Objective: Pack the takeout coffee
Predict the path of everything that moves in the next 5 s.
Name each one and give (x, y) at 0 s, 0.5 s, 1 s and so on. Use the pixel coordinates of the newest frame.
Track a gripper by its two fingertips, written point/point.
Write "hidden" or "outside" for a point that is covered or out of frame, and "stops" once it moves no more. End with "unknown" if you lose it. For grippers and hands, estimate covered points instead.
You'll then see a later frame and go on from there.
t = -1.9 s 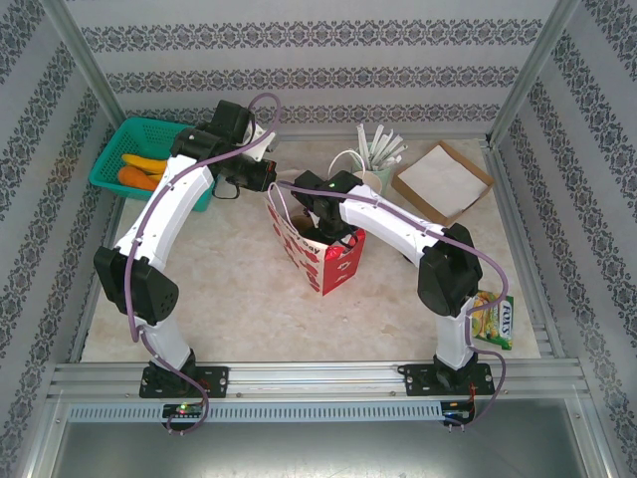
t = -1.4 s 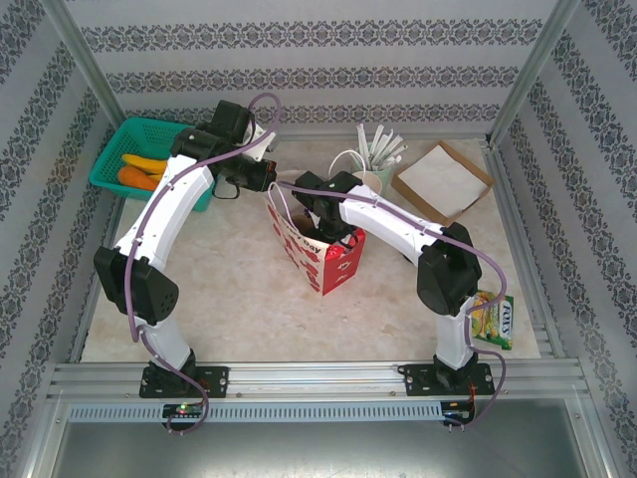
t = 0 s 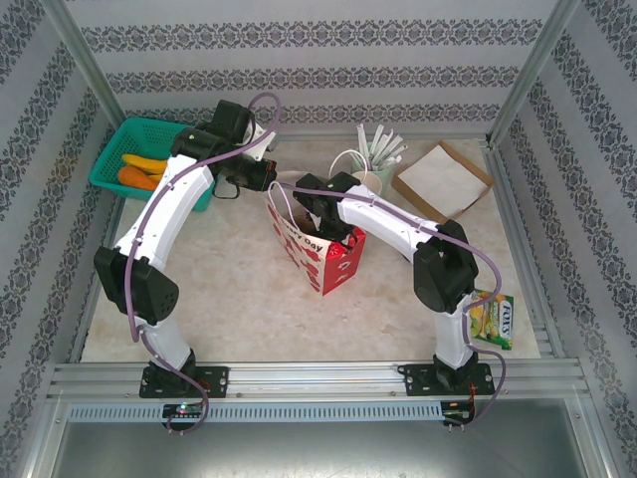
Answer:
robot's right gripper: (319, 263)/(346, 253) (319, 263)/(346, 254) (319, 263)/(345, 253) (318, 262)/(345, 252) (317, 260)/(345, 251) (312, 254)/(346, 244) (313, 250)/(348, 239) (312, 233)/(348, 221) (309, 229)/(345, 216) (314, 214)/(352, 203) (322, 220)/(358, 211)

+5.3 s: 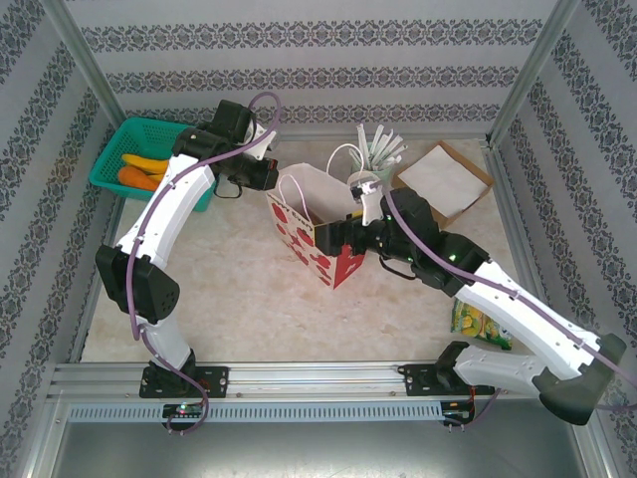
paper bag with red print: (320, 223) (320, 223) (319, 224) (313, 224) (307, 223) (301, 222) stops
coffee cup with black lid: hidden (332, 244) (334, 245) (330, 242) (324, 239) (318, 236) hidden hidden hidden hidden hidden
robot's left gripper: (275, 182)/(275, 182) (275, 183)/(275, 183) (274, 184)/(274, 184) (261, 201)/(262, 201) (251, 218)/(253, 217) (255, 228)/(259, 226) (244, 219)/(265, 213) (212, 203)/(247, 191) stops
robot's right gripper: (315, 230)/(346, 219) (342, 236)/(370, 242) (353, 223)/(372, 231) (354, 216)/(355, 216) (341, 206)/(342, 206) (343, 195)/(344, 195) (351, 187)/(367, 185) (361, 176)/(379, 175) (366, 169)/(382, 167) (374, 165)/(376, 165) (387, 150)/(388, 150)

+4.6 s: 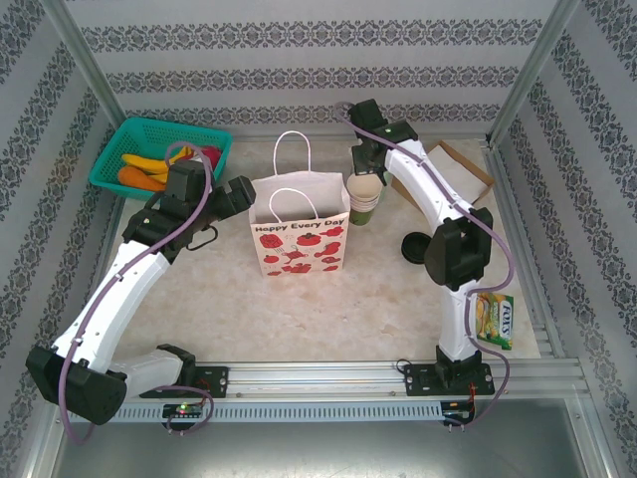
white wrapped straw: hidden (374, 164) (374, 175) (353, 184) (326, 193) (299, 202) (294, 209) (304, 216) stops
robot's left gripper: (212, 204)/(247, 190) (208, 199)/(242, 182) (200, 207)/(232, 186) (207, 214)/(238, 192) (203, 217)/(234, 195) (203, 222)/(235, 199) (204, 222)/(235, 199) (213, 223)/(244, 201) (221, 219)/(251, 197) (205, 211)/(237, 190) (204, 211)/(237, 192)
robot's right gripper: (375, 164)/(375, 164) (394, 149)/(395, 149) (397, 171)/(398, 170) (382, 159)/(383, 159) (384, 162)/(385, 161) (317, 178)/(318, 178) (299, 190)/(305, 185) (332, 180)/(363, 167) (414, 184)/(448, 196) (442, 195)/(469, 208) (427, 202)/(447, 208)

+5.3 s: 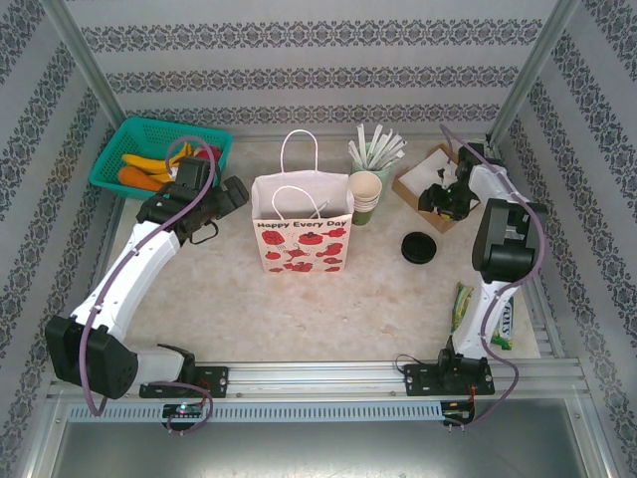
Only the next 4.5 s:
cardboard tray of white napkins: (441, 187) (444, 203) (435, 213) (426, 216) stops
black plastic lid: (418, 247) (412, 251) (400, 259) stops
robot's left gripper: (205, 212)/(238, 193) (206, 215)/(239, 197) (206, 218)/(240, 201) (211, 219)/(244, 202) (213, 211)/(245, 194) (214, 201)/(244, 185) stops
robot's right gripper: (423, 211)/(439, 216) (415, 223)/(422, 226) (390, 224)/(398, 227) (385, 211)/(404, 220) (411, 216)/(443, 228) (412, 221)/(434, 228) (418, 218)/(433, 222) (418, 218)/(434, 222) (425, 223)/(428, 224) (428, 220)/(429, 220)

